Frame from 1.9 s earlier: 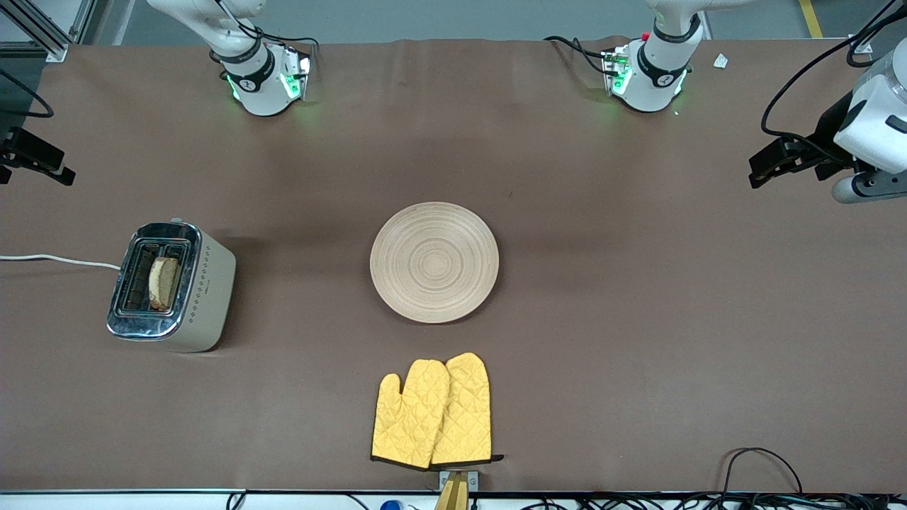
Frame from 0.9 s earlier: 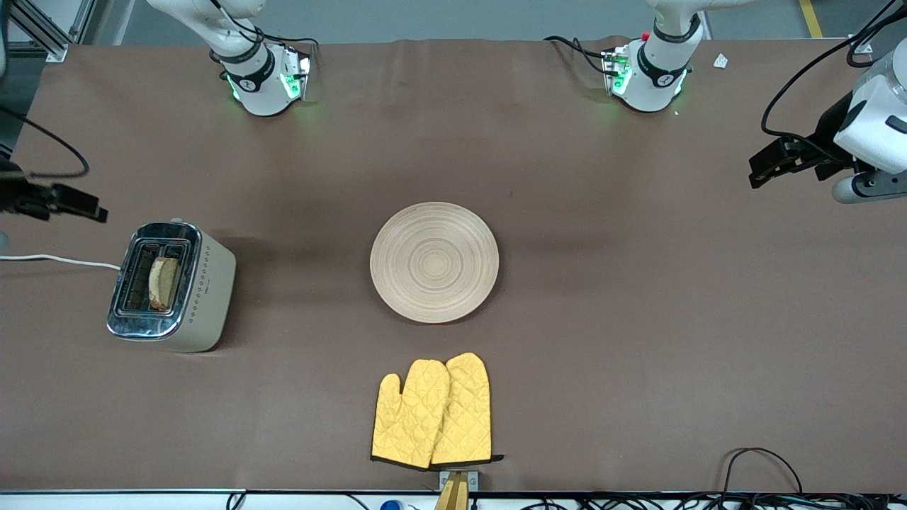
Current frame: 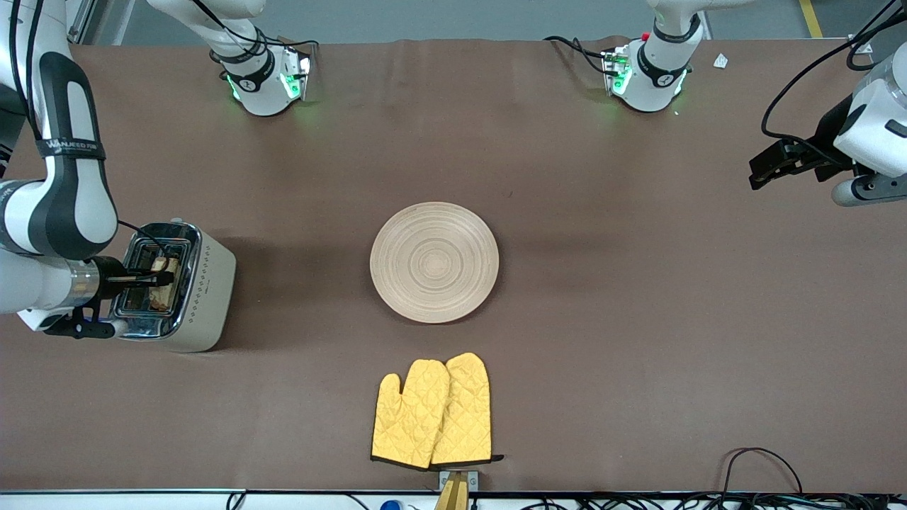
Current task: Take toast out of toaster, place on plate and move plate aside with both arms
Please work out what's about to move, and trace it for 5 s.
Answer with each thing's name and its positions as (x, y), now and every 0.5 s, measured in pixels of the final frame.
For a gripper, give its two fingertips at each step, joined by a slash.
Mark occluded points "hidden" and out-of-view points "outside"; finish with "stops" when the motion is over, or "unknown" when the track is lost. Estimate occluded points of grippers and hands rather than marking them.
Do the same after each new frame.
slice of toast: (163, 283) (169, 282) (212, 273) (367, 268) (422, 271) (429, 278) stops
robot's left gripper: (754, 184)/(814, 177) (754, 184)/(814, 177) (754, 185)/(813, 177) (750, 190)/(808, 183) (746, 192)/(805, 185) (719, 205)/(775, 201) (665, 228)/(714, 228) (580, 263)/(619, 269) (544, 290)/(570, 299) (505, 284)/(517, 291) (486, 273)/(494, 278)
robot's right gripper: (148, 275)/(169, 276) (149, 279)/(152, 280) (197, 252)/(201, 252) (364, 255)/(367, 255) (413, 265)/(417, 265) (368, 273)/(392, 270) (251, 286)/(292, 285) (112, 285)/(160, 287) (11, 230)/(67, 233) outside/(58, 212) outside/(59, 210)

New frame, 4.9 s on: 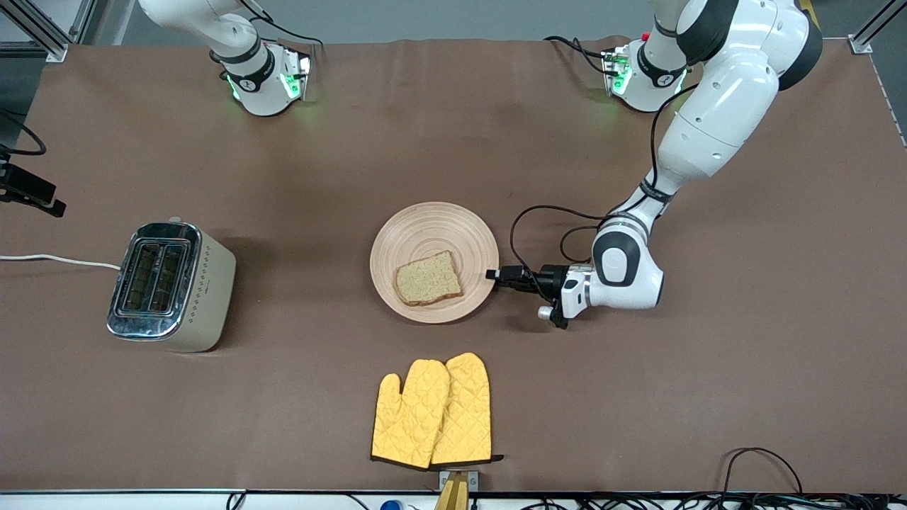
slice of toast: (428, 279) (431, 285) (433, 290) (467, 298) (546, 310) (626, 322) (648, 319) stops
round wooden plate: (434, 262) (435, 267) (437, 272) (469, 279) (549, 291) (629, 302) (650, 300) stops
robot's left gripper: (486, 274)/(494, 280) (488, 268)/(492, 271) (487, 268)/(489, 269) (512, 284)/(513, 286) (614, 302)/(615, 303) (690, 300)/(691, 301) (712, 294)/(712, 295) (718, 297)/(719, 300) (758, 309)/(773, 316) (771, 276)/(813, 278) (757, 215)/(817, 217)
robot's right gripper: outside/(59, 211) (11, 213)/(72, 213) (1, 210)/(63, 208) (8, 194)/(69, 192) (24, 187)/(84, 186) stops

